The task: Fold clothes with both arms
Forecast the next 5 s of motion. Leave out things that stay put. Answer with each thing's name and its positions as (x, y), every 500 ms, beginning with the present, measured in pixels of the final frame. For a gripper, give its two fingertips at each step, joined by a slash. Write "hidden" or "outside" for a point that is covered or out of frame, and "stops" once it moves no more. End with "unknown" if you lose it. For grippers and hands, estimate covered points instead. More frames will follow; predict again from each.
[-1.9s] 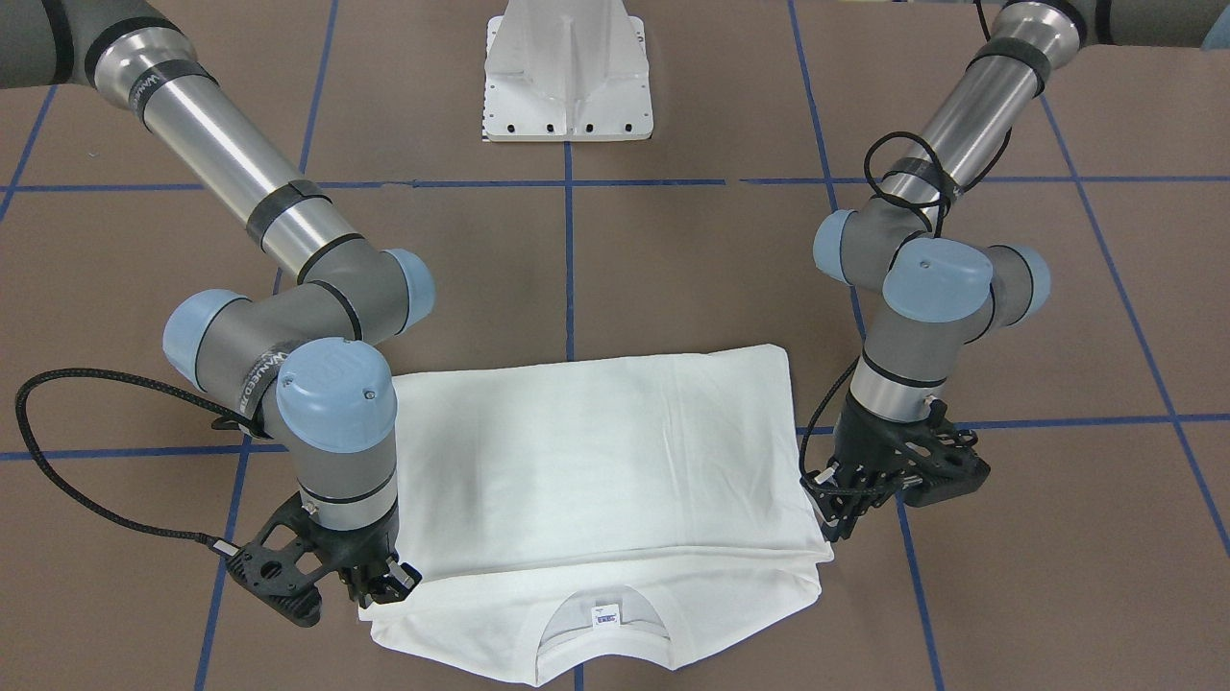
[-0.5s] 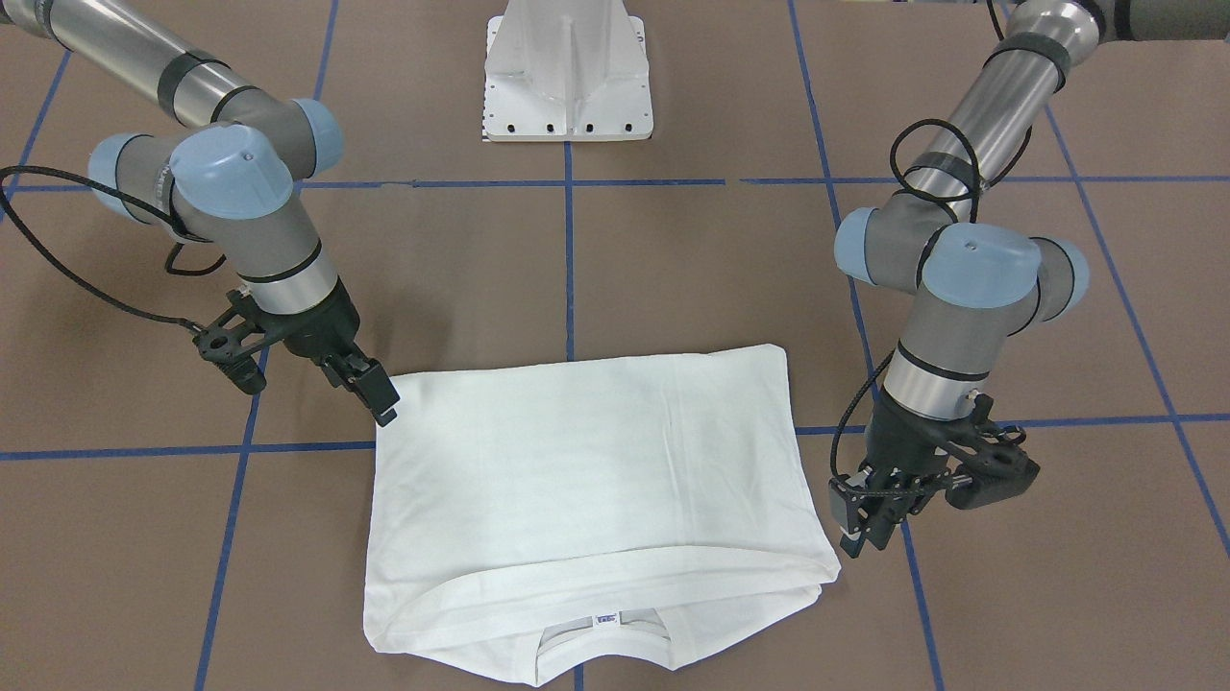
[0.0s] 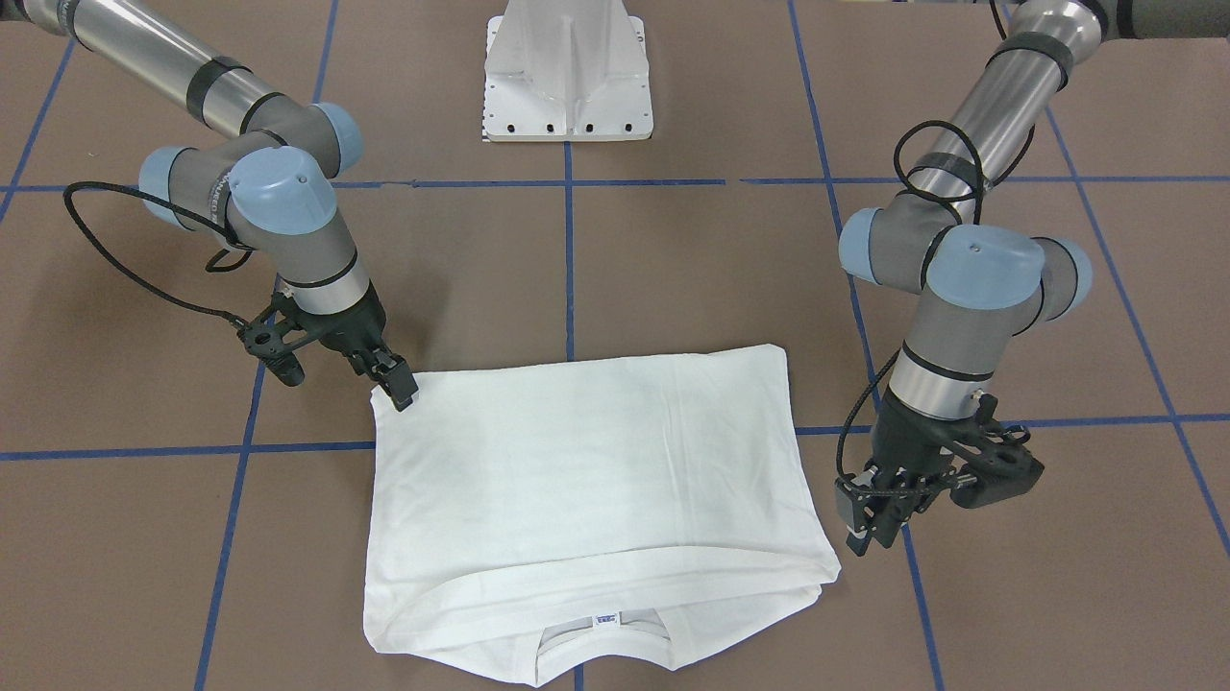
white T-shirt: (590, 505) (590, 505) (552, 465) (509, 420) (446, 276) (440, 263) (440, 263) (440, 263) (440, 263) (473, 285) (507, 327)
robot's left gripper: (880, 546)/(855, 553) (883, 544)/(857, 552) (883, 542)/(859, 550) (833, 509)/(808, 514) (747, 372)/(725, 373) (675, 261)/(650, 264) (650, 230)/(618, 242) (645, 231)/(613, 245) (645, 254)/(625, 263) (675, 324)/(674, 325) (720, 481)/(719, 482)
robot's right gripper: (402, 407)/(363, 373) (403, 399)/(384, 382) (398, 359)/(398, 359) (356, 206)/(356, 206) (386, 72)/(385, 71) (369, 96)/(340, 72) (289, 282)/(254, 246) (279, 370)/(240, 335) (282, 380)/(243, 345) (279, 384)/(240, 349) (290, 379)/(249, 346)

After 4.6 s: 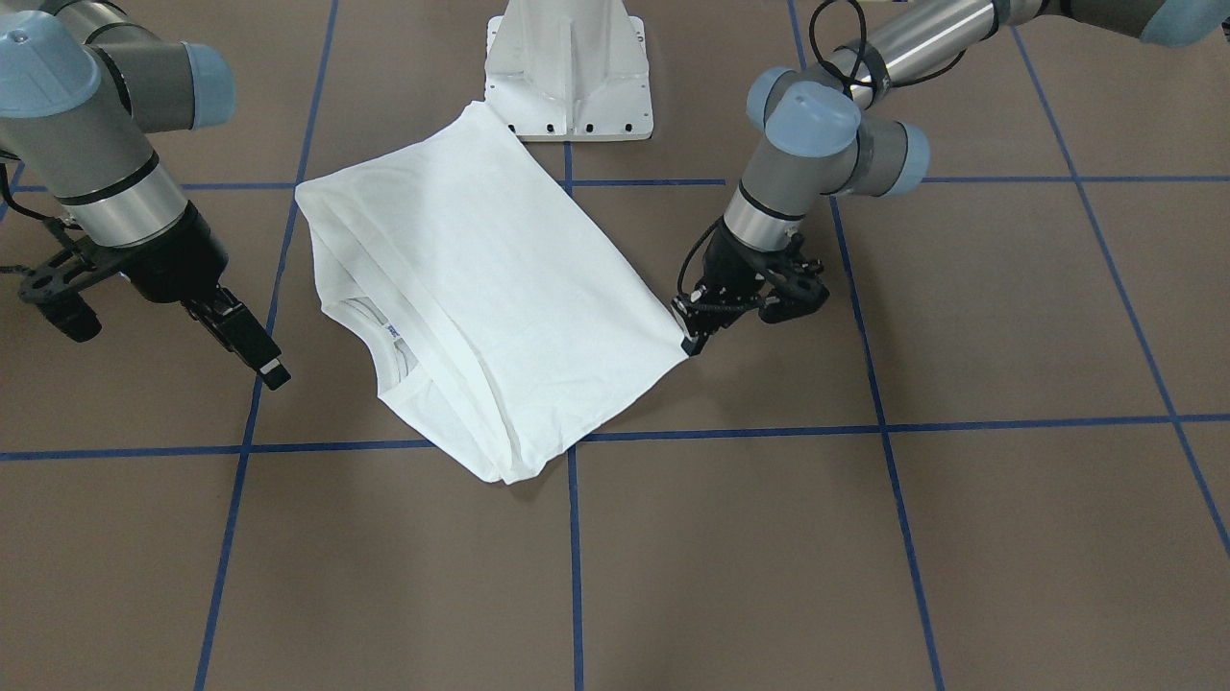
white T-shirt: (484, 292) (516, 340) (547, 389) (561, 411) stops
robot's left gripper: (690, 361)/(689, 362) (722, 519)/(720, 519) (715, 577)/(708, 580) (743, 542)/(708, 554) (774, 504)/(739, 511) (787, 498)/(753, 504) (791, 496)/(757, 502) (789, 490)/(754, 494) (802, 473)/(768, 477) (803, 467)/(769, 470) (808, 466)/(775, 469)
robot's right gripper: (280, 384)/(240, 349) (310, 371)/(267, 339) (406, 326)/(357, 303) (487, 267)/(432, 250) (497, 239)/(432, 242) (484, 246)/(423, 262) (420, 262)/(356, 275) (391, 245)/(323, 247) (444, 242)/(384, 221) (470, 236)/(428, 205) (480, 243)/(440, 211)

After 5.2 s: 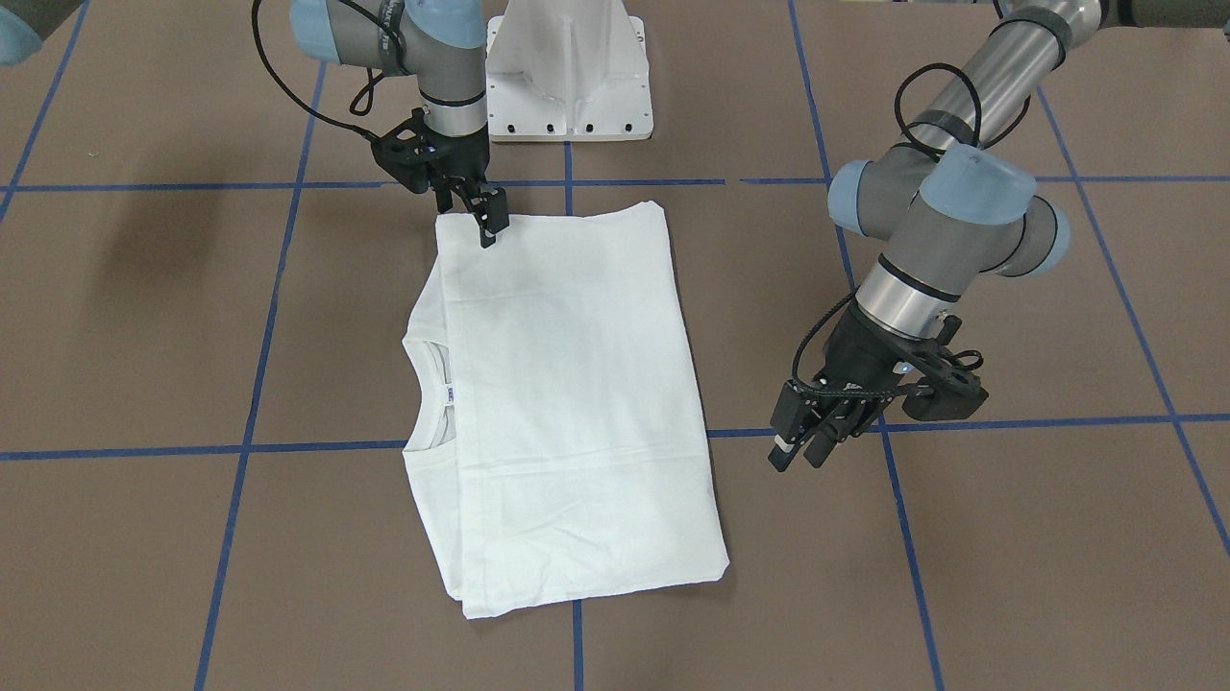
white T-shirt: (561, 411) (561, 411) (561, 411) (556, 401) (548, 384) (540, 368) (539, 365) (539, 363) (538, 361) (538, 365) (539, 380)
robot's left gripper: (809, 466)/(776, 469) (809, 465)/(775, 469) (807, 465)/(774, 468) (793, 452)/(760, 454) (740, 365)/(713, 368) (669, 243)/(644, 250) (655, 194)/(630, 202) (653, 181)/(628, 190) (643, 180)/(630, 186) (626, 165)/(626, 165) (615, 143)/(615, 143)
robot's right gripper: (485, 247)/(446, 215) (486, 260)/(453, 226) (484, 254)/(470, 240) (480, 239)/(479, 237) (472, 219)/(470, 217) (465, 197)/(464, 195) (467, 193)/(466, 191) (469, 192)/(467, 191) (470, 192)/(468, 190) (468, 187)/(467, 185) (458, 164)/(456, 163)

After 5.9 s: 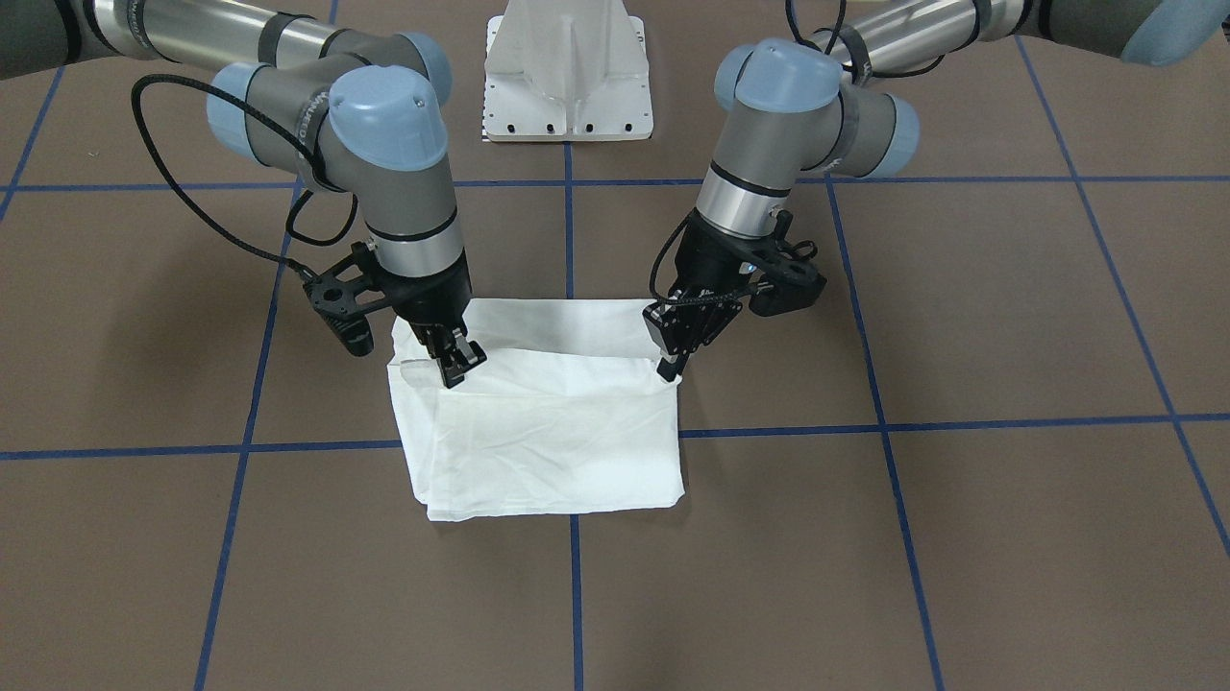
white T-shirt: (540, 407) (541, 418) (541, 428) stops
robot's left gripper: (668, 371)/(667, 371) (667, 446)/(666, 446) (678, 468)/(671, 469) (789, 462)/(726, 466) (1019, 439)/(939, 420) outside/(1176, 380) outside outside outside outside outside
robot's right gripper: (451, 379)/(449, 377) (459, 453)/(458, 451) (454, 488)/(432, 468) (323, 532)/(257, 492) (87, 522)/(7, 503) outside outside outside outside outside outside

